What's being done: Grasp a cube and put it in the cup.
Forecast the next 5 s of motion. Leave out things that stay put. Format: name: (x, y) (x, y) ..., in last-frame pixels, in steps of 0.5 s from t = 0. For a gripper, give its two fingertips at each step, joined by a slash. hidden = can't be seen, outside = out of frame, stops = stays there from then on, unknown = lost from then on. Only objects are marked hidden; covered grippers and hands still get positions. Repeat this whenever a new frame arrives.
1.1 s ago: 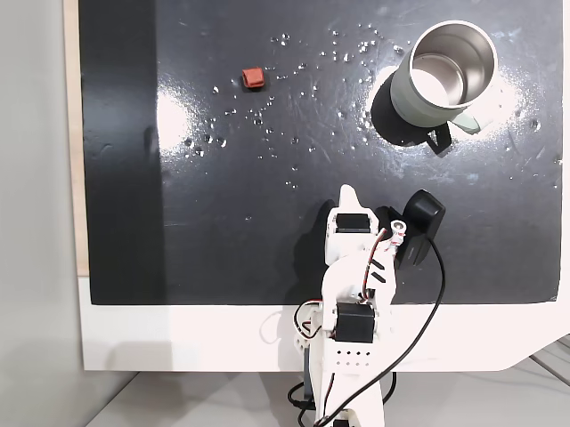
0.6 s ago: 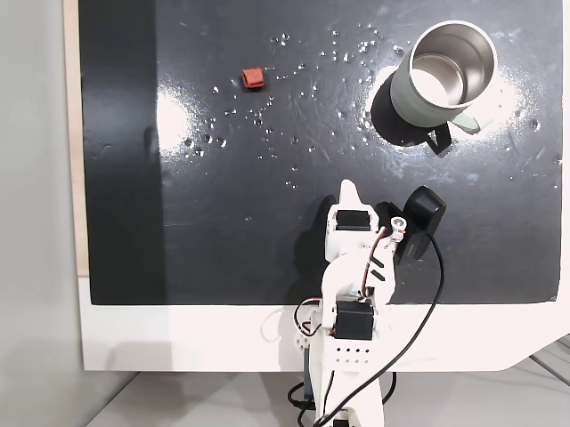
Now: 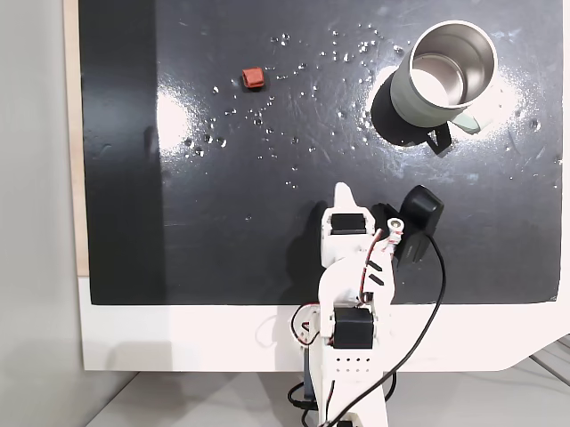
gripper: (341, 186)/(341, 186) (329, 145)/(329, 145) (296, 98)/(296, 98) (269, 85)/(269, 85) (248, 84)/(248, 84) (247, 78)/(247, 78) (260, 80)/(258, 41) (260, 88)/(258, 51) (260, 94)/(257, 59) (260, 93)/(258, 75) (260, 93)/(259, 81)

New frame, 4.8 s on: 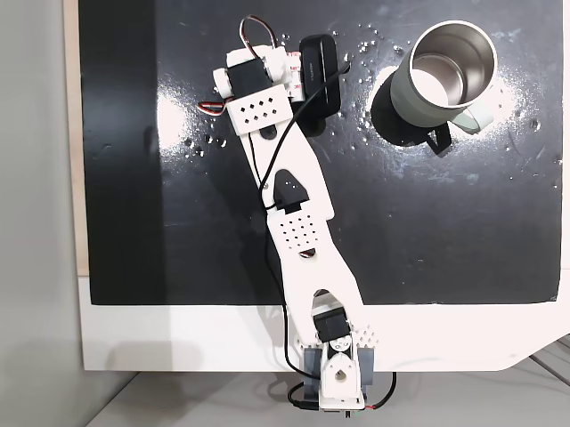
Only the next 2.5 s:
gripper: (261, 93)/(259, 81) (252, 66)/(251, 52) (292, 37)/(294, 19) (409, 53)/(419, 38) (458, 78)/(468, 66) (460, 83)/(479, 58)

